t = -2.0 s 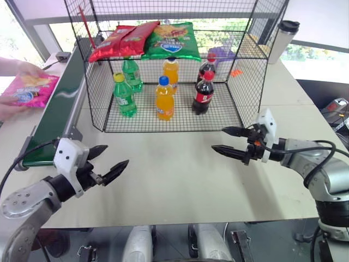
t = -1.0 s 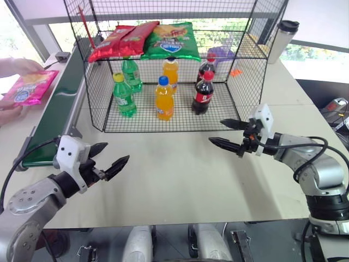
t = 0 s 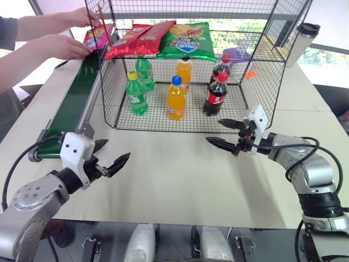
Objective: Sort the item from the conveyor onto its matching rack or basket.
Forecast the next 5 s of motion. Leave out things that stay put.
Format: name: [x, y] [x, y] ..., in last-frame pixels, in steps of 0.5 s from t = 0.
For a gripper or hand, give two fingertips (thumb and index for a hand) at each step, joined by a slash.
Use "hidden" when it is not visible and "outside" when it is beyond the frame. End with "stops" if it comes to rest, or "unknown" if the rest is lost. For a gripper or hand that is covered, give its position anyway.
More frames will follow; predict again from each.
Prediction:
pink chip bag: [99, 37] [92, 54] [84, 70] [74, 90] [65, 112] [59, 132] [60, 130] [60, 130] [54, 126] [48, 121] [51, 131]
left gripper: [109, 140]/[131, 153] [110, 140]/[132, 154] [51, 141]/[71, 145] [23, 150]/[37, 154] [26, 153]/[38, 172] [28, 153]/[38, 180] [32, 143]/[41, 168] [30, 137]/[44, 161] [34, 136]/[43, 151] [38, 135]/[43, 141] [38, 140]/[47, 152]
right gripper: [218, 121]/[206, 138] [218, 121]/[206, 138] [213, 119]/[204, 134] [199, 121]/[194, 137] [192, 124]/[188, 141] [189, 125]/[184, 143] [190, 126]/[185, 144] stops
hand on the left: [89, 50]/[87, 55] [24, 86]/[27, 97] outside outside outside outside outside outside outside outside outside
hand on the right: [94, 26]/[100, 23] [41, 52]/[51, 50] outside outside outside outside outside outside outside outside outside

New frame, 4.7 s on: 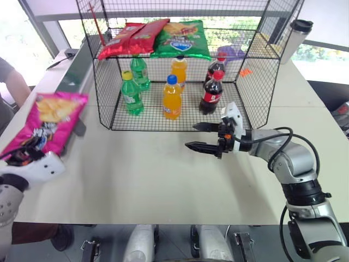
pink chip bag: [48, 126] [52, 134] [57, 143] [52, 140] [41, 125] [19, 63] [77, 54] [114, 51] [116, 52] [116, 50] [119, 54]
left gripper: [40, 135]/[45, 145] [37, 142]/[49, 157] [33, 150]/[53, 169] [36, 150]/[40, 155] [26, 145]/[31, 150] outside outside [67, 2]/[66, 7] [65, 0]/[64, 5] [69, 0]/[68, 4] [79, 1]/[77, 6]
right gripper: [192, 126]/[184, 144] [192, 125]/[184, 143] [191, 124]/[183, 142] [190, 126]/[182, 144] [191, 125]/[183, 143] [196, 92]/[192, 107] [183, 86]/[177, 102] [176, 86]/[167, 103] [178, 90]/[170, 110] [181, 87]/[177, 110] [185, 84]/[179, 106]

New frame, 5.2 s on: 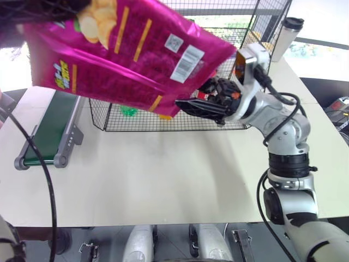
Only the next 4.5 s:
pink chip bag: [127, 56] [134, 73] [153, 82] [206, 55] [249, 23] [252, 16] [226, 44] [232, 30] [230, 35] [230, 38]
left gripper: [92, 3]/[89, 8] [92, 16]/[92, 6] [88, 27]/[85, 5] [76, 35]/[72, 19] [74, 48]/[69, 36] [76, 48]/[69, 39] [77, 50]/[70, 43] [78, 51]/[70, 45] [79, 57]/[70, 52] [85, 69]/[75, 65]
right gripper: [183, 81]/[174, 102] [177, 81]/[171, 91] [185, 76]/[181, 79] [231, 46]/[227, 49] [276, 4]/[272, 7] [276, 11]/[273, 11] [238, 52]/[234, 47] [239, 40]/[239, 32] [229, 59]/[233, 39] [220, 73]/[228, 46]

